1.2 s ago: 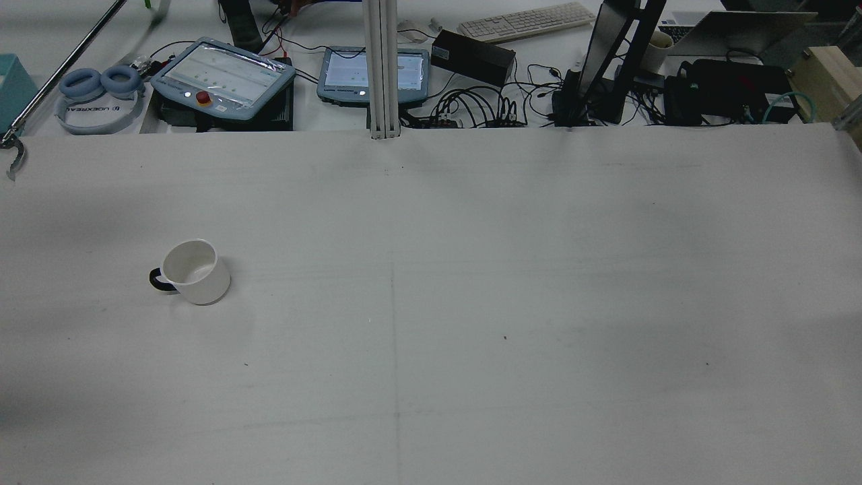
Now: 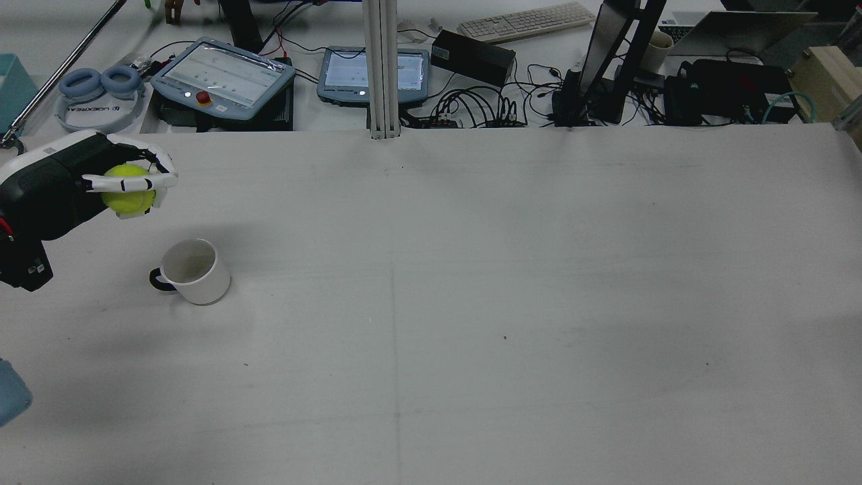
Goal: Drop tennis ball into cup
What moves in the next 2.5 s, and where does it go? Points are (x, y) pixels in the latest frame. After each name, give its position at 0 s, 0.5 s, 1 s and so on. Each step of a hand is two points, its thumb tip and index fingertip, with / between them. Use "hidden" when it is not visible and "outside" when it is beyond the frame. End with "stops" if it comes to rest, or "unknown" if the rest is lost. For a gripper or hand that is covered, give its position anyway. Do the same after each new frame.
yellow tennis ball: (128, 190) (149, 208) (156, 210) (182, 251) (191, 266) (193, 269)
robot hand: (174, 179)/(143, 213) (192, 203)/(170, 229) (195, 215)/(192, 232) (195, 218)/(198, 204) outside outside

